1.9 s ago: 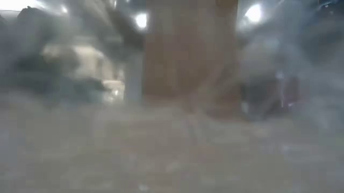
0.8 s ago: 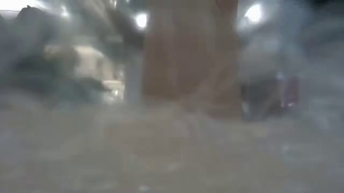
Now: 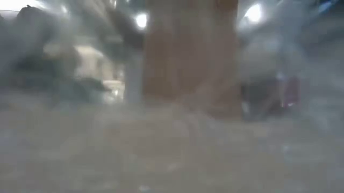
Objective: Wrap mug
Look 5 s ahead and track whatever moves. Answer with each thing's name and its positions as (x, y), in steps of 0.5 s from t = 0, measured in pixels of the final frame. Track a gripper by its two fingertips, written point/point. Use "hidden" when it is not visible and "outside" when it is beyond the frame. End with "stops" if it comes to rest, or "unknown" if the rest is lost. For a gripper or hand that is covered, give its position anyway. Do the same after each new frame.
left gripper: (48, 88)/(62, 80) (101, 87)/(112, 78) (146, 51)/(154, 42) (152, 47)/(161, 37) (139, 26)/(150, 17) (131, 21)/(142, 12) (129, 20)/(141, 11) (129, 20)/(141, 11) (128, 20)/(140, 11) (111, 33)/(126, 22) (89, 49)/(108, 37)

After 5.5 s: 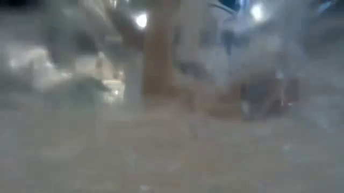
blue and white mug: (216, 36) (167, 46) (157, 63) (154, 76) (153, 83) stops
left gripper: (67, 64)/(90, 51) (51, 62)/(71, 48) (37, 59)/(53, 47) (37, 61)/(51, 47) (35, 62)/(49, 49) (34, 62)/(48, 49) (41, 62)/(55, 49) (58, 61)/(72, 49) (75, 60)/(89, 49) (85, 60)/(99, 50) (86, 61)/(99, 50)
right gripper: outside outside (165, 25)/(177, 25) (157, 36)/(173, 36) (157, 31)/(175, 29) (164, 21)/(180, 17) outside outside outside (321, 41)/(330, 38) (322, 43)/(331, 39)

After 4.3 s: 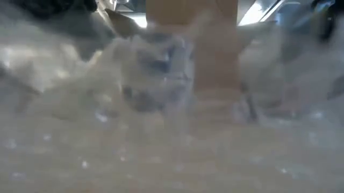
right gripper: (321, 41)/(330, 38) (321, 41)/(330, 38) (322, 45)/(332, 42) (320, 42)/(329, 39) (301, 42)/(313, 40) (264, 52)/(282, 50) (239, 56)/(258, 54) (250, 52)/(283, 55) (261, 48)/(309, 56) (267, 55)/(296, 51) (266, 53)/(306, 56)

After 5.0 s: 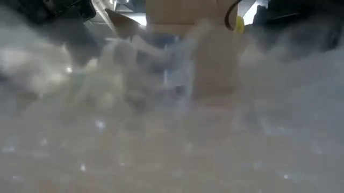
bubble wrap sheet: (173, 114) (173, 115) (173, 115) (174, 115) (179, 115) (190, 115) (202, 112) (202, 106) (196, 103) (192, 102) (189, 101)
left gripper: (82, 65)/(97, 54) (81, 65)/(97, 54) (81, 65)/(97, 54) (73, 65)/(88, 52) (65, 63)/(79, 50) (58, 59)/(73, 45) (53, 53)/(68, 39) (50, 52)/(66, 36) stops
right gripper: (266, 53)/(306, 56) (259, 56)/(300, 59) (251, 59)/(294, 63) (229, 67)/(262, 68) (211, 60)/(233, 58) (204, 28)/(218, 26) outside outside outside outside outside

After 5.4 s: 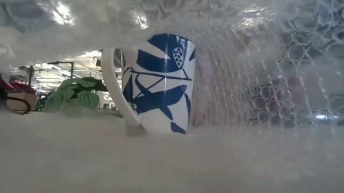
bubble wrap sheet: (185, 101) (185, 101) (185, 101) (185, 101) (185, 101) (185, 101) (165, 98) (145, 95) (131, 94) (121, 94) (113, 94)
left gripper: (48, 51)/(65, 35) (48, 51)/(65, 35) (48, 51)/(65, 35) (48, 51)/(65, 35) (48, 51)/(65, 35) (48, 51)/(65, 35) (44, 51)/(61, 36) (40, 51)/(57, 36) (37, 52)/(53, 38) (35, 53)/(49, 40) (33, 54)/(46, 42)

